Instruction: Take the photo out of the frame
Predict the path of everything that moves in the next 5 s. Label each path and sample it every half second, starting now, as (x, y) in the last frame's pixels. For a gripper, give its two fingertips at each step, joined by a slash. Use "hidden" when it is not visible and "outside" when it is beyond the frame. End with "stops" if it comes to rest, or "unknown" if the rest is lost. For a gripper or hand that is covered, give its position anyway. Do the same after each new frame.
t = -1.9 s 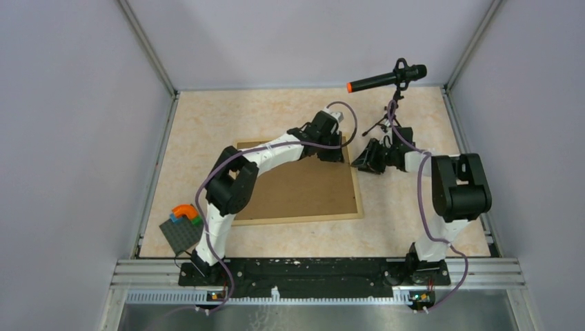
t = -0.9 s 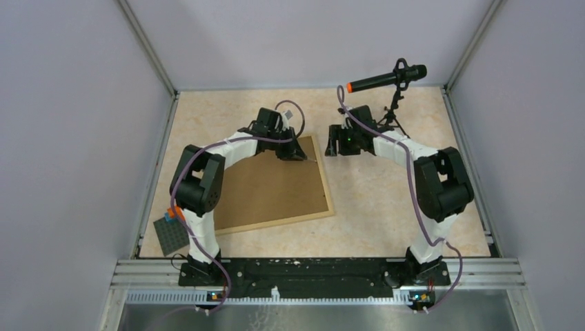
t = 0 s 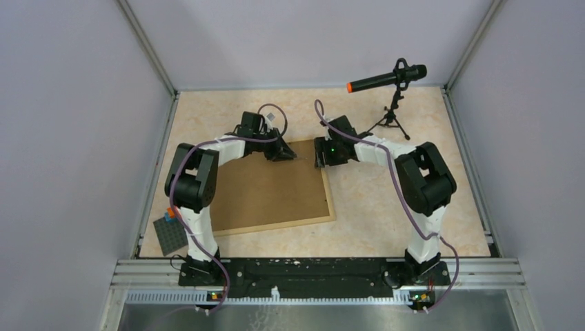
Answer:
wooden picture frame with brown backing: (266, 186) (266, 186) (266, 186) (266, 186) (280, 177) (286, 173) stops
small clear-handled screwdriver: (294, 156) (294, 156) (294, 156) (293, 155) (296, 150) (301, 157) (317, 180) (324, 190) (327, 188) (330, 188) (335, 185)
robot's left gripper: (294, 157)/(296, 156) (293, 157)/(295, 156) (293, 157)/(295, 156) (293, 156)/(295, 155) (296, 149)/(298, 148) (298, 158)/(300, 157) (320, 191)/(321, 191) (323, 189)/(324, 188) (326, 189)/(328, 188) (329, 189)/(331, 188) (335, 186)/(337, 185)
robot's right gripper: (317, 166)/(330, 164) (320, 167)/(328, 166) (319, 165)/(324, 164) (324, 164)/(325, 164) (337, 159)/(337, 159) (337, 159)/(357, 161) (352, 189)/(366, 192) (347, 190)/(353, 192) stops

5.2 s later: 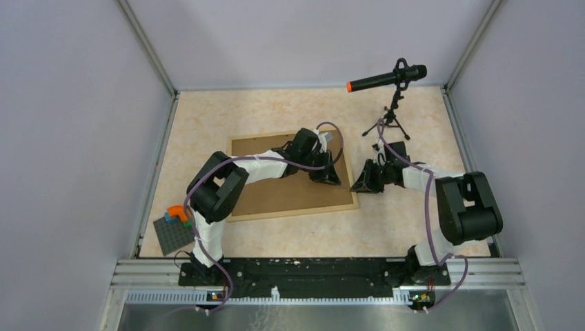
wooden picture frame with brown backing: (290, 174) (290, 174) (290, 174) (290, 174) (290, 174) (284, 176) (274, 181) (272, 180) (273, 178) (277, 177) (280, 176)
small clear-handled screwdriver: (339, 183) (344, 181) (338, 181) (320, 173) (310, 169) (301, 165) (286, 157) (277, 154) stops
robot's left gripper: (340, 184)/(342, 184) (344, 182)/(346, 182) (337, 180)/(339, 181) (315, 169)/(318, 169) (310, 170)/(312, 169) (302, 164)/(304, 163) (282, 155)/(284, 155) (275, 154)/(277, 154) stops
robot's right gripper: (352, 189)/(354, 190) (352, 189)/(354, 190) (351, 184)/(363, 187) (345, 187)/(357, 188) (352, 188)/(355, 188) (352, 182)/(353, 181) (326, 149)/(326, 148) (312, 132)/(325, 120) (322, 173)/(343, 174) (322, 172)/(334, 173) (330, 160)/(334, 159)

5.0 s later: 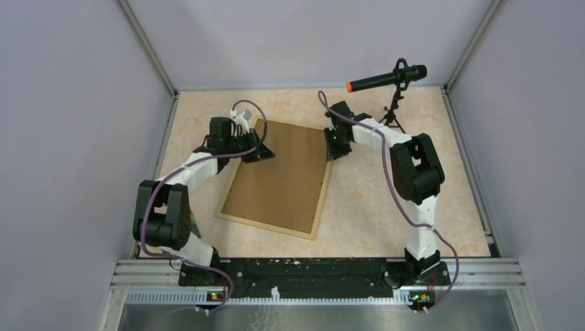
wooden picture frame with brown backing: (281, 176) (281, 180) (281, 185) stops
small clear-handled screwdriver: (273, 155) (279, 159) (284, 162) (290, 164) (293, 167) (293, 175) (296, 181) (300, 183) (302, 176) (303, 160) (303, 157)
robot's left gripper: (272, 155)/(274, 155) (276, 158)/(278, 157) (283, 159)/(284, 158) (292, 163)/(293, 162) (297, 163)/(298, 162) (294, 168)/(297, 168) (297, 177)/(299, 178) (300, 182)/(301, 183) (300, 176)/(300, 176) (303, 161)/(304, 160) (302, 156)/(304, 156)
robot's right gripper: (330, 159)/(334, 158) (326, 157)/(330, 155) (317, 166)/(332, 156) (301, 169)/(307, 152) (301, 166)/(301, 165) (304, 182)/(304, 182) (306, 184)/(305, 184) (305, 183)/(305, 183) (314, 180)/(318, 166) (333, 160)/(344, 153) (331, 156)/(340, 155)

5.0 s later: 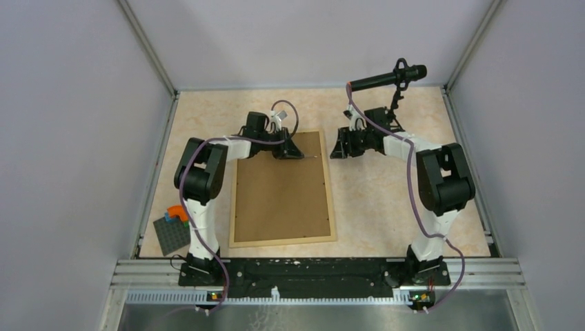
small clear-handled screwdriver: (303, 156) (304, 154) (304, 154) (305, 154) (305, 155) (305, 155) (306, 155) (308, 152) (313, 150) (313, 151) (303, 157)
robot's left gripper: (302, 156)/(304, 156) (304, 153)/(305, 152) (304, 154)/(305, 153) (304, 154)/(305, 154) (304, 156)/(306, 155) (305, 157)/(306, 156) (305, 156)/(306, 155) (308, 153)/(310, 152) (313, 151)/(315, 150) (314, 152)/(316, 152) (303, 159)/(305, 158)
robot's right gripper: (331, 156)/(340, 155) (329, 157)/(336, 157) (325, 155)/(330, 155) (324, 156)/(327, 156) (323, 156)/(326, 156) (324, 156)/(326, 156) (323, 156)/(325, 156) (325, 154)/(326, 154) (326, 152)/(328, 152) (327, 151)/(328, 151) (319, 157)/(321, 157)

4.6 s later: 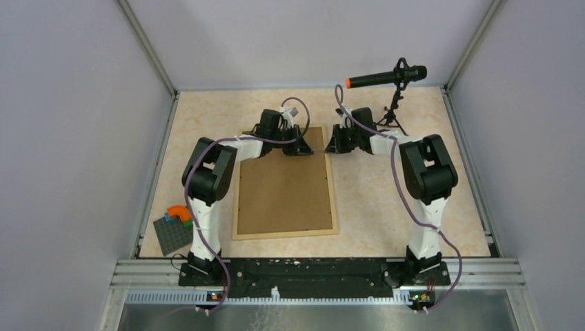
wooden picture frame with brown backing: (285, 181) (275, 192) (272, 195) (272, 195) (272, 195) (272, 195) (272, 195) (273, 195) (276, 195) (278, 195) (281, 195)
small clear-handled screwdriver: (312, 153) (300, 158) (296, 161) (297, 161) (298, 161) (299, 162) (299, 163) (299, 162) (301, 161) (303, 159) (306, 158)
robot's left gripper: (312, 153)/(314, 153) (299, 160)/(301, 159) (294, 164)/(295, 163) (296, 161)/(298, 161) (297, 161)/(299, 161) (298, 163)/(299, 162) (298, 163)/(299, 163) (296, 163)/(298, 162) (298, 164)/(299, 163) (300, 162)/(301, 161) (308, 158)/(310, 158)
robot's right gripper: (326, 151)/(328, 151) (319, 164)/(320, 163) (321, 175)/(327, 175) (314, 161)/(320, 161) (315, 158)/(320, 159) (316, 154)/(321, 155) (316, 155)/(318, 155) (316, 155)/(318, 155) (316, 155)/(318, 155) (315, 155)/(318, 155) (319, 152)/(321, 152)

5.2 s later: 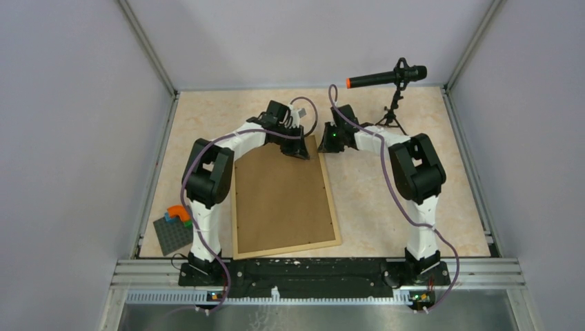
small clear-handled screwdriver: (308, 157) (298, 155) (290, 158) (283, 160) stops
robot's left gripper: (308, 158)/(310, 158) (297, 155)/(299, 155) (283, 158)/(285, 157) stops
robot's right gripper: (319, 151)/(321, 152) (315, 153)/(323, 154) (317, 160)/(324, 159) (317, 160)/(323, 159) (319, 158)/(322, 158) (315, 158)/(325, 157) (317, 157)/(321, 157) (321, 156)/(322, 156) (321, 156)/(331, 158) (323, 157)/(331, 157) (324, 158)/(325, 158)

